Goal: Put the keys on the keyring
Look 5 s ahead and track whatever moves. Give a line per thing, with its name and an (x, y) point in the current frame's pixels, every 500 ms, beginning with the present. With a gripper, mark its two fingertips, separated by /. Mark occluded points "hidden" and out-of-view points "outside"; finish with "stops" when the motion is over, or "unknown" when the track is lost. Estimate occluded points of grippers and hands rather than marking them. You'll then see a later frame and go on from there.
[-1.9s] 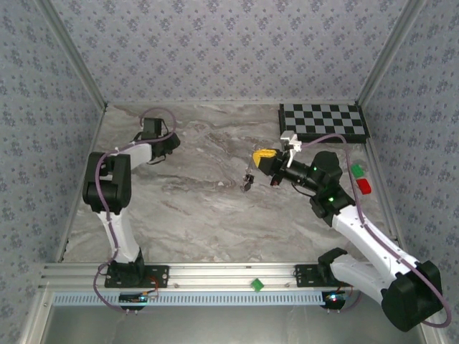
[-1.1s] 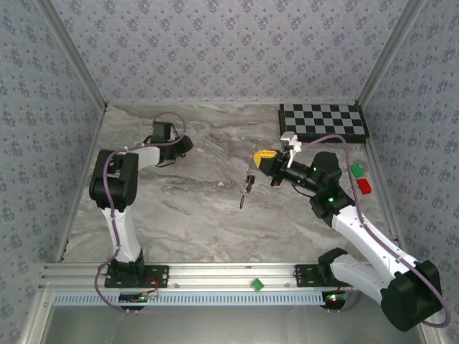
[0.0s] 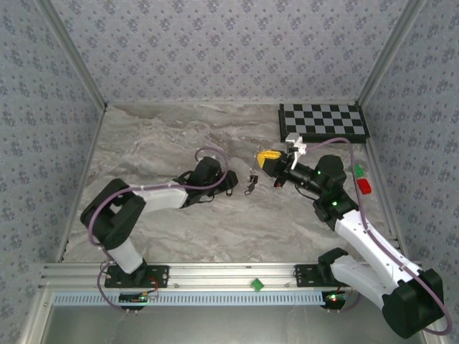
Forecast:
metal keyring with keys and tag: (254, 170) (245, 170) (236, 171) (231, 173) (231, 173) (232, 173) (233, 172) (234, 172) stops
robot's left gripper: (224, 183)/(235, 178) (203, 155)/(214, 154) (213, 151)/(220, 154) (224, 150)/(229, 154) (228, 152)/(231, 155) (229, 154)/(231, 155) stops
robot's right gripper: (259, 155)/(259, 155) (255, 157)/(255, 157) (239, 153)/(239, 153) (235, 156)/(235, 156) (234, 156)/(234, 156) (234, 156)/(234, 156) (234, 156)/(234, 156) (243, 156)/(246, 151) (235, 160)/(237, 157) (234, 159)/(237, 154) (236, 157)/(239, 153)

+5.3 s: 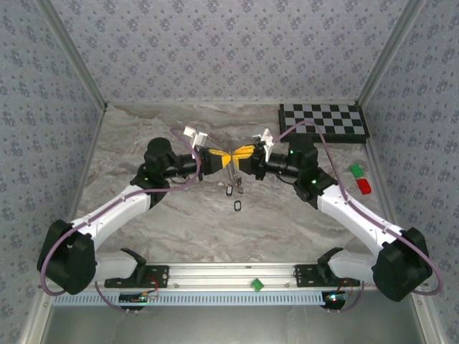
metal keyring with keys and tag: (235, 176) (235, 175) (235, 174) (235, 171) (237, 172) (238, 175) (237, 177) (232, 176) (215, 171) (200, 174) (199, 176)
robot's left gripper: (230, 156)/(230, 156) (230, 157)/(230, 157) (230, 155)/(231, 157) (233, 151)/(234, 154) (233, 152)/(234, 152) (233, 153)/(233, 153) (233, 158)/(233, 158) (229, 156)/(229, 156) (205, 153)/(205, 153) (193, 160)/(193, 160) (193, 162)/(193, 162)
robot's right gripper: (233, 157)/(235, 153) (233, 158)/(234, 155) (234, 156)/(234, 156) (238, 151)/(238, 151) (237, 151)/(237, 151) (238, 152)/(238, 151) (244, 149)/(246, 146) (244, 149)/(247, 145) (239, 161)/(243, 158) (229, 180)/(233, 179) (227, 180)/(233, 179)

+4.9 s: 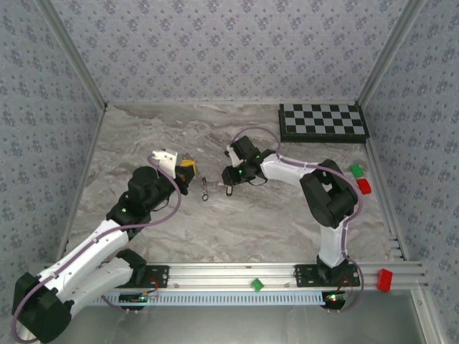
key with black tag: (229, 188) (229, 188) (231, 187) (232, 187) (232, 187) (232, 187) (232, 187) (233, 187) (235, 186) hidden (244, 175)
robot's right gripper: (226, 180)/(233, 178) (228, 182)/(234, 181) (231, 183)/(236, 182) (230, 181)/(236, 181) (235, 174)/(240, 176) (232, 178)/(238, 181) (232, 180)/(236, 181) (232, 182)/(234, 182) (235, 181)/(235, 181) (241, 165)/(241, 165) (246, 171)/(246, 171)

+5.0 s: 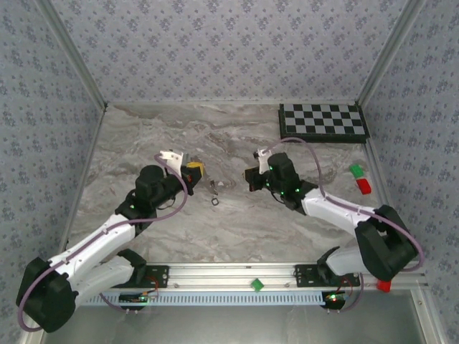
metal keyring with keys and tag: (207, 178) (219, 176) (235, 178) stops
key with black tag: (244, 175) (243, 163) (247, 166) (246, 168) (245, 174) (243, 173) (242, 167) (240, 168) stops
robot's left gripper: (201, 165)/(201, 165) (213, 160)/(213, 160) (229, 161)/(229, 161) (235, 168)/(235, 168) (235, 167)/(235, 167) (233, 166)/(233, 166) (231, 164)/(231, 164) stops
robot's right gripper: (246, 171)/(246, 171) (249, 156)/(249, 156) (250, 160)/(250, 160) (250, 162)/(250, 162) (246, 170)/(246, 170) (248, 165)/(248, 165) (246, 159)/(246, 159) (245, 160)/(245, 160) (241, 162)/(241, 162) stops

